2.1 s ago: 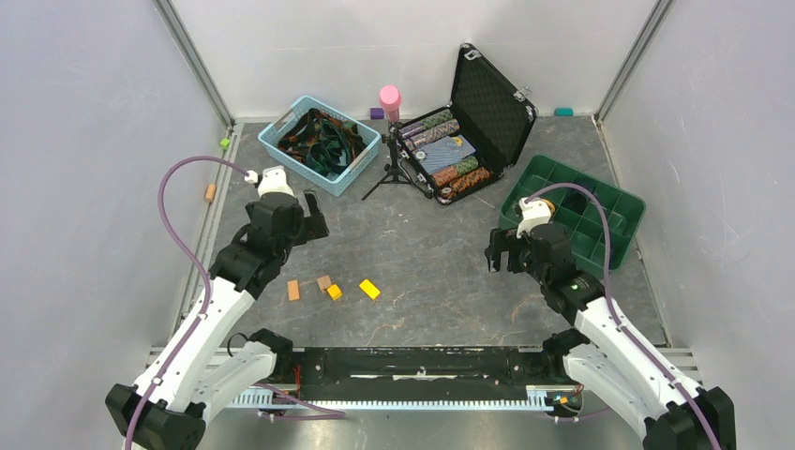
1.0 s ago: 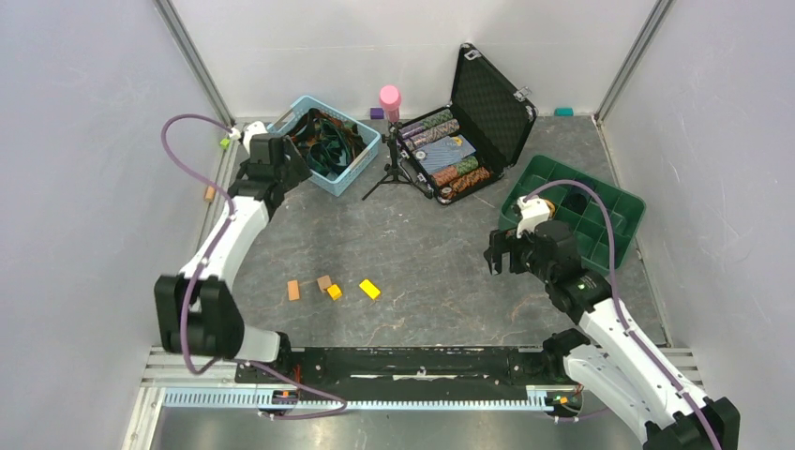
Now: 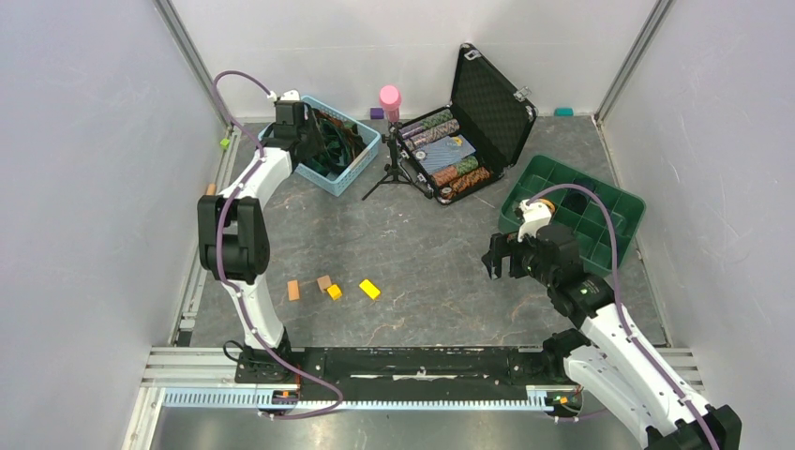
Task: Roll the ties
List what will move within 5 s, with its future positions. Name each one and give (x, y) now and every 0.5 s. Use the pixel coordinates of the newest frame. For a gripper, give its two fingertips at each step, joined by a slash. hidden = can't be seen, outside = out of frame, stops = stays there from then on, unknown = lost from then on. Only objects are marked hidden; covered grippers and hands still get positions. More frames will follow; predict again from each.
green and navy striped tie: (325, 148) (325, 148) (325, 145) (322, 135) (320, 124) (314, 117) (304, 113) (294, 111) (287, 106) (278, 93) (254, 122)
robot's left gripper: (304, 150)/(320, 145) (312, 160)/(323, 157) (317, 147)/(317, 147) (301, 88)/(301, 88) (301, 85)/(301, 85) (291, 62)/(291, 62) (265, 36)/(265, 36) outside outside outside outside

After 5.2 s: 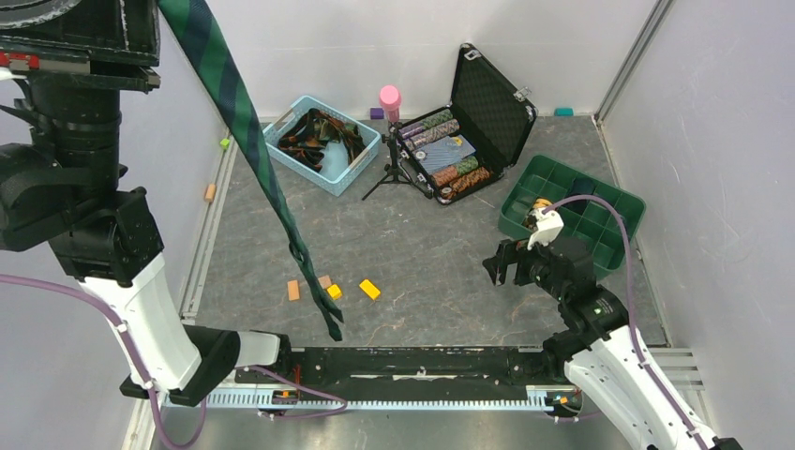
green and navy striped tie: (246, 131) (284, 125) (322, 155) (364, 219) (374, 230) (374, 237) (377, 242) (384, 239) (394, 216) (397, 223) (400, 240)
robot's left gripper: outside outside (293, 18)/(293, 18) (378, 104)/(378, 104) (357, 120)/(357, 120) (367, 131)/(367, 131) (374, 139)/(374, 139) (365, 155)/(378, 161) (333, 182)/(362, 202) (384, 210)/(403, 241) (401, 220)/(411, 246)
robot's right gripper: (484, 261)/(514, 253) (483, 251)/(513, 239) (469, 212)/(497, 194) (421, 207)/(447, 181) (395, 178)/(422, 155) (380, 166)/(406, 142) (372, 155)/(396, 139) (387, 139)/(387, 139) (380, 126)/(380, 126) (374, 176)/(374, 176) (379, 192)/(379, 192)

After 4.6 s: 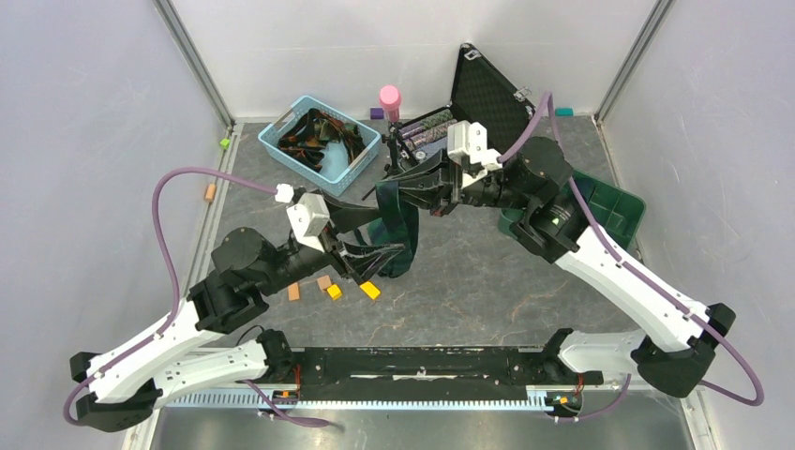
green and navy striped tie: (396, 230) (401, 245) (404, 246) (405, 246) (405, 254) (403, 262) (397, 253) (394, 232) (392, 181) (381, 137) (366, 125)
robot's left gripper: (388, 211)/(405, 242) (405, 226)/(413, 247) (409, 224)/(420, 253) (425, 234)/(431, 248) (421, 234)/(421, 235) (415, 218)/(417, 222) (423, 200)/(426, 206) (413, 147)/(413, 147) (418, 68)/(418, 68) outside outside
robot's right gripper: (378, 183)/(378, 183) (379, 194)/(379, 194) (383, 197)/(383, 197) (387, 197)/(387, 197) (389, 201)/(389, 201) (395, 212)/(395, 212) (396, 207)/(396, 207) (403, 186)/(417, 162) (433, 203)/(458, 171) (418, 239)/(436, 204) (421, 235)/(440, 199)

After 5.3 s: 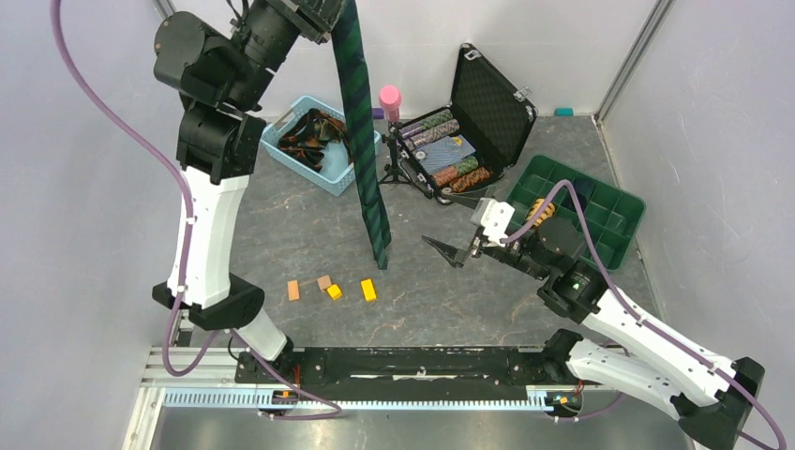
green and navy striped tie: (360, 129) (385, 171) (401, 236) (402, 242) stops
robot's left gripper: outside (400, 32)/(400, 32) (410, 134)/(410, 134) (408, 147)/(408, 147) (409, 144)/(409, 144) (411, 149)/(411, 149) (412, 151)/(412, 153) stops
robot's right gripper: (422, 234)/(441, 195) (417, 206)/(437, 161) (403, 194)/(418, 155) (402, 194)/(410, 163) (388, 193)/(393, 169) (387, 178)/(387, 178) (395, 172)/(395, 172) (394, 174)/(396, 170) (393, 178)/(395, 170) (393, 181)/(393, 181) (393, 179)/(393, 179)

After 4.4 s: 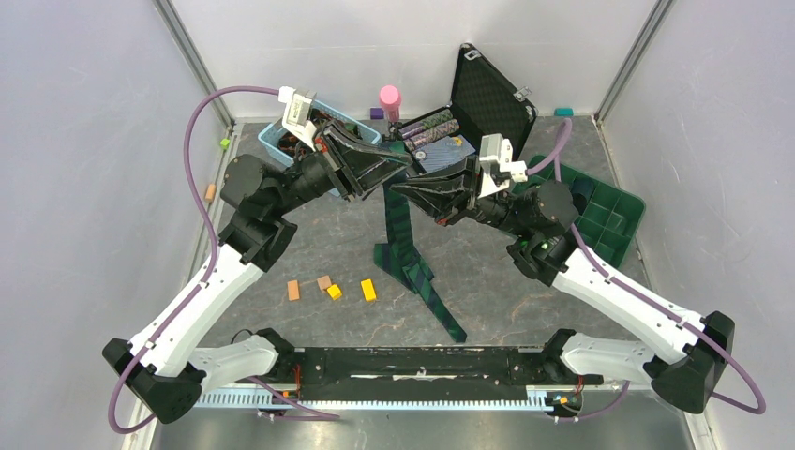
green and navy striped tie: (404, 246) (403, 246) (402, 246) (399, 219) (394, 187) (393, 147) (390, 133) (389, 142) (389, 135) (384, 128) (364, 128)
robot's left gripper: (411, 155)/(411, 155) (411, 154)/(411, 157) (412, 157)/(412, 159) (414, 139)/(414, 139) (415, 70)/(415, 70) (417, 32)/(417, 32) (401, 6)/(401, 6) (399, 4)/(399, 4) (399, 1)/(399, 1) outside outside
robot's right gripper: (393, 181)/(393, 181) (393, 180)/(393, 180) (394, 175)/(394, 175) (403, 185)/(412, 161) (435, 217)/(455, 187) (420, 255)/(438, 218) (416, 249)/(429, 210) (409, 252)/(411, 211) (401, 269)/(400, 232) (393, 268)/(394, 236) (390, 262)/(391, 245)

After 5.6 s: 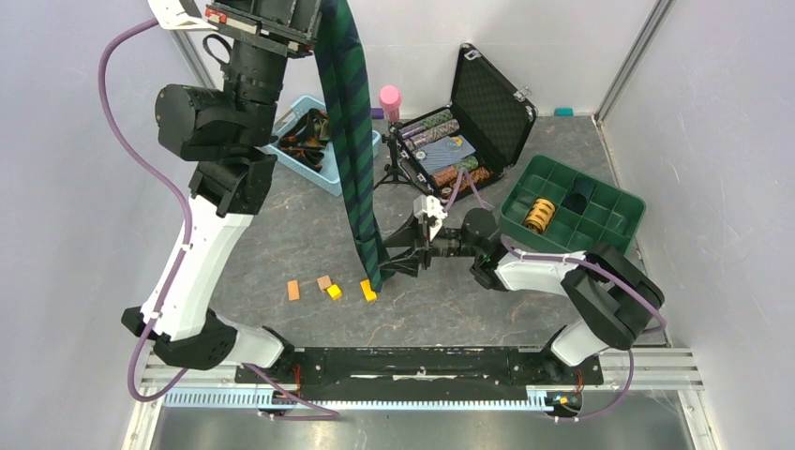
green and navy striped tie: (349, 128) (344, 121) (341, 114) (347, 121) (361, 141) (386, 209) (400, 233) (409, 242) (419, 263) stops
robot's left gripper: outside outside outside outside outside (300, 79)/(301, 79) (273, 149)/(273, 149) (283, 168)/(283, 168) (281, 191)/(281, 190) (286, 205)/(286, 196) (288, 218)/(288, 201)
robot's right gripper: (379, 265)/(379, 246) (367, 255)/(369, 230) (357, 246)/(359, 222) (356, 238)/(356, 232) (394, 241)/(394, 241) (461, 298)/(461, 298) (475, 283)/(475, 283) (487, 286)/(487, 286) (481, 298)/(481, 298) stops

